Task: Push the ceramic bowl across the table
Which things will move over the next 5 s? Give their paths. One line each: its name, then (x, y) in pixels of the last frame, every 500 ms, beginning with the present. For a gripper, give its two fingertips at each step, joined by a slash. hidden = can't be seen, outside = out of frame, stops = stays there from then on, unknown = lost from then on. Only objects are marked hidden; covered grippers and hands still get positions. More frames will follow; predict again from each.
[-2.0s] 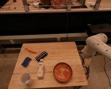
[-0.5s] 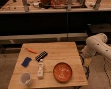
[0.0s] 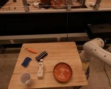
robot's right gripper: (83, 69)/(80, 55) (81, 71)/(77, 57) (80, 72)/(76, 59) (79, 73)/(75, 60) (78, 74)/(74, 61) (77, 75)/(73, 62) (76, 75)/(73, 62) (76, 75)/(72, 62) (75, 75)/(71, 62) (74, 74)/(71, 64) (73, 72)/(71, 66)

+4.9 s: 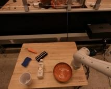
red-brown ceramic bowl: (63, 72) (63, 72) (63, 72) (63, 72) (63, 72) (63, 72) (62, 72) (62, 72) (60, 72) (60, 72) (58, 72)
robot's right gripper: (73, 72)/(71, 65) (72, 70)/(71, 68) (73, 70)/(73, 69) (73, 71)/(73, 69) (73, 71)/(73, 69) (73, 71)/(73, 69) (73, 71)/(72, 69) (72, 70)/(71, 69) (70, 70)/(70, 68) (70, 69)/(69, 68) (68, 69)/(68, 68)

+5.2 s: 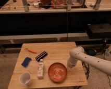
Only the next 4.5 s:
red-brown ceramic bowl: (57, 72) (57, 73) (55, 73) (54, 73) (52, 73) (50, 74) (50, 74) (49, 74) stops
white plastic bottle: (41, 69) (41, 69) (41, 69) (41, 69) (40, 69) (39, 69) (39, 69) stops
robot's right gripper: (67, 69)/(67, 68) (67, 69)/(66, 68) (65, 69)/(65, 68) (64, 70)/(63, 68) (62, 70)/(62, 68) (60, 70)/(60, 69) (60, 72)/(59, 70) (60, 73)/(59, 71) (59, 74)/(59, 72) (59, 75)/(59, 73)

